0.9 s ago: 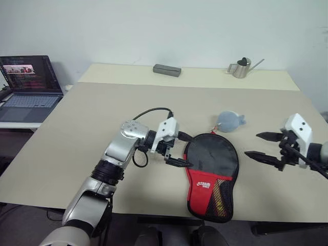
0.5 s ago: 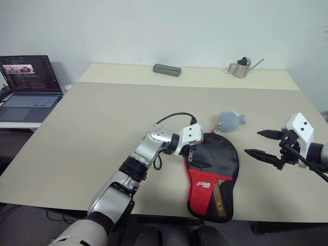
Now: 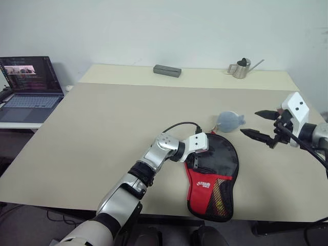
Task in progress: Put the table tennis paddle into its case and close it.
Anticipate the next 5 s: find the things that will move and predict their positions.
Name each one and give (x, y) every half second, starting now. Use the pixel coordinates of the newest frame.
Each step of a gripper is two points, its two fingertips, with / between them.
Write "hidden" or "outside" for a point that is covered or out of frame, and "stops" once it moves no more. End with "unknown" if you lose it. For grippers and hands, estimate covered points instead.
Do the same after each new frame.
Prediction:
blue plush zipper charm: (230, 121) (230, 121) (230, 121) (228, 124) (238, 130) (254, 139) (269, 147) (271, 163) (267, 182) (268, 197) (261, 221)
red and black paddle case: (211, 176) (211, 176) (211, 176) (211, 176) (212, 176) (213, 177) (214, 177) (214, 179) (214, 180) stops
left gripper: (216, 172)/(213, 152) (215, 171)/(211, 152) (216, 171)/(212, 152) (216, 171)/(212, 152) (217, 171)/(212, 152) (217, 172)/(213, 151) (218, 172)/(214, 151) (219, 174)/(215, 151) (218, 175)/(215, 152) (219, 176)/(216, 153) (219, 177)/(217, 154)
right gripper: (240, 130)/(254, 113) (224, 113)/(237, 105) (224, 117)/(236, 110) (225, 120)/(233, 116) (235, 126)/(242, 122) (251, 134)/(258, 130) (267, 142)/(274, 137) (267, 159)/(275, 153) (261, 179)/(268, 172) (262, 196)/(268, 188) (256, 222)/(262, 212)

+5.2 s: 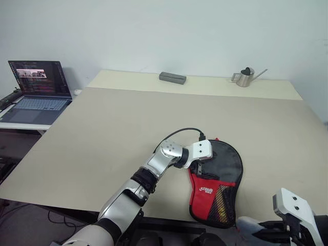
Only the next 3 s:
blue plush zipper charm: (256, 233) (252, 236) (247, 239) (241, 241) (231, 241) (220, 240) (220, 239)
left gripper: (219, 178)/(217, 155) (220, 178)/(218, 155) (221, 179)/(218, 156) (221, 179)/(218, 156) (219, 178)/(216, 155) (206, 165)/(201, 142) (193, 148)/(187, 124)
right gripper: (251, 234)/(257, 224) (250, 237)/(256, 228) (247, 239)/(254, 232) (243, 238)/(251, 231) (240, 218)/(249, 209) (245, 157)/(245, 147) (247, 140)/(250, 132)

